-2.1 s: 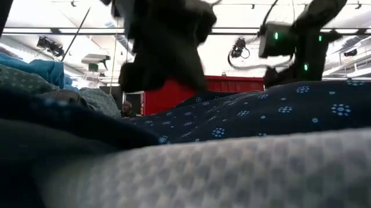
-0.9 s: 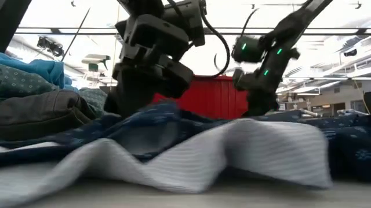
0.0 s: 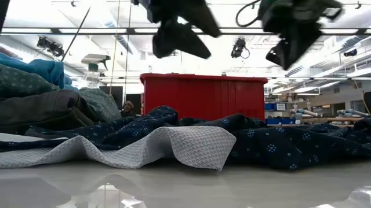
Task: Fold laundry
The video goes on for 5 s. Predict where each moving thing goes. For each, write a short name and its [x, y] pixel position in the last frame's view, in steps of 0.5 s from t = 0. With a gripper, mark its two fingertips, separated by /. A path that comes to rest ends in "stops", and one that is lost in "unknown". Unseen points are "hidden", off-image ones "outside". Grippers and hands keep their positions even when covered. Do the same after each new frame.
navy patterned shorts: [188, 142] [188, 142] [188, 141] [209, 138] [232, 113] [194, 122] [155, 131] [150, 140] [151, 142] [146, 148] [143, 149]
robot's left gripper: [208, 55]/[216, 34] [285, 93]/[342, 32] [225, 140]/[248, 142] [296, 97]/[298, 96] outside outside [110, 40]/[110, 40] [62, 66]/[70, 67] [157, 97]/[177, 86] [101, 171]/[115, 172] [10, 169]/[2, 166]
robot's right gripper: [292, 61]/[285, 69] outside/[364, 85] outside outside outside [331, 72]/[331, 72] [246, 104]/[246, 104] [248, 90]/[247, 89] [281, 107]/[281, 108] [278, 116]/[278, 116] [261, 116]/[261, 116]

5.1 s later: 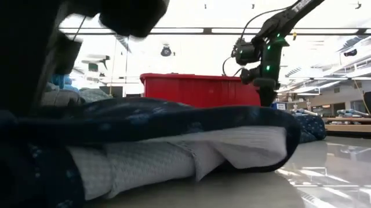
navy patterned shorts: [142, 149] [142, 143] [142, 143] [145, 144] [158, 137] [178, 117] [185, 110] [185, 121] [243, 78] [253, 96] [264, 114]
robot's left gripper: [22, 140]/[20, 131] [127, 20]/[135, 0] [132, 44]/[127, 36] [84, 77]/[72, 69] [84, 49]/[65, 35] [106, 69]/[37, 60] [114, 91]/[5, 114] [125, 154]/[32, 194] outside [227, 80]/[227, 80] [228, 95]/[231, 90]
robot's right gripper: [264, 114]/[265, 114] [250, 61]/[253, 70] [213, 14]/[220, 31] [170, 49]/[183, 74] [289, 140]/[292, 145] outside outside/[361, 48] outside outside [280, 90]/[280, 91] [274, 92]/[288, 101]

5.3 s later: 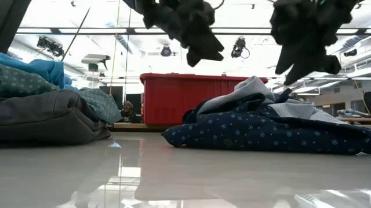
navy patterned shorts: [270, 124] [270, 124] [270, 117] [270, 108] [270, 99] [277, 114] [282, 123] stops
robot's left gripper: [224, 58]/[224, 49] [192, 81]/[182, 73] [193, 127]/[177, 124] [201, 159]/[190, 161] [177, 123]/[176, 122] [215, 63]/[215, 63] [210, 123]/[211, 119] [219, 48]/[220, 39] [201, 37]/[198, 23] [216, 61]/[210, 47] [226, 105]/[219, 109]
robot's right gripper: [277, 77]/[286, 87] [299, 98]/[298, 109] [302, 142]/[301, 142] [310, 133]/[306, 132] [341, 117]/[341, 117] [300, 73]/[300, 73] [292, 119]/[293, 120] [262, 59]/[264, 67] [275, 38]/[275, 44] [319, 93]/[311, 95] [320, 120]/[314, 111]

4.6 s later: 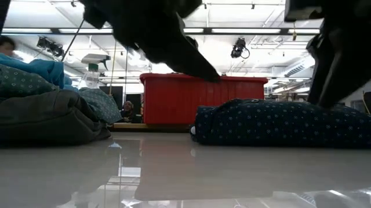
navy patterned shorts: [282, 124] [282, 125] [270, 113] [258, 102] [227, 109] [194, 113] [176, 113] [171, 114] [170, 116] [168, 120] [168, 123]
robot's left gripper: [218, 76]/[213, 70] [222, 126]/[216, 132] [213, 142]/[213, 143] [225, 26]/[225, 26] [191, 85]/[192, 85] [187, 72]/[187, 72] [158, 72]/[158, 72] [148, 78]/[154, 69] [192, 32]/[197, 18] [151, 103]/[159, 100] [138, 126]/[147, 123]
robot's right gripper: [321, 107]/[311, 104] [326, 133]/[319, 123] [344, 144]/[344, 143] [310, 66]/[310, 66] [255, 106]/[255, 107] [233, 96]/[239, 103] [229, 77]/[234, 87] [215, 74]/[221, 86] [215, 76]/[221, 87] [215, 76]/[222, 87] [180, 76]/[181, 83]

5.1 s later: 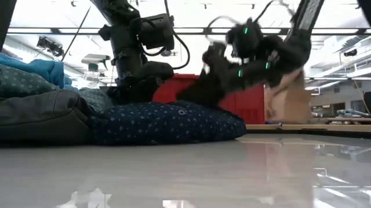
navy patterned shorts: [168, 123] [183, 123] [225, 124] [275, 124] [325, 124] [336, 124] [347, 124] [356, 124] stops
robot's left gripper: [138, 126]/[146, 123] [160, 133]/[169, 127] [197, 89]/[204, 79] [186, 75]/[192, 66] [179, 66]/[184, 57] [180, 62]/[184, 54] [171, 43]/[176, 37] [168, 43]/[174, 41] [176, 67]/[182, 65] [178, 90]/[182, 85] [157, 110]/[160, 107]
robot's right gripper: [176, 94]/[178, 100] [194, 133]/[197, 137] [225, 72]/[226, 80] [213, 99]/[212, 105] [334, 119]/[333, 120] [308, 111]/[308, 111] outside [261, 21]/[263, 26] [234, 35]/[236, 37] [229, 51]/[230, 51] [231, 87]/[232, 87]

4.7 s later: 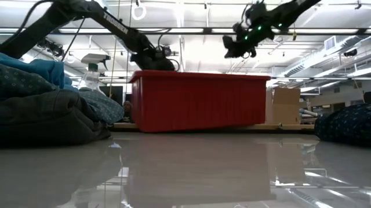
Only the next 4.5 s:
red plastic bin: [199, 101] [201, 98] [202, 97] [202, 97] [202, 97] [202, 97] [202, 97] [199, 99] [196, 98] [192, 98]
plain dark garment: hidden hidden hidden hidden hidden [229, 63] [247, 28] [272, 37] [265, 74] [257, 110]
robot's left gripper: [171, 98]/[174, 92] [159, 110]/[162, 107] [168, 101]/[171, 100] [169, 100]/[173, 99] [179, 80]/[182, 76] [202, 50]/[201, 44] [204, 41]/[201, 33] [194, 85]/[194, 82] [197, 79]/[200, 77] [198, 53]/[201, 49]
robot's right gripper: [226, 57]/[226, 57] [236, 91]/[236, 91] [222, 87]/[226, 88] [220, 118]/[226, 121] [225, 112]/[226, 112] [230, 37]/[230, 37] outside [263, 9]/[263, 11] [246, 46]/[246, 47] [225, 105]/[225, 107]

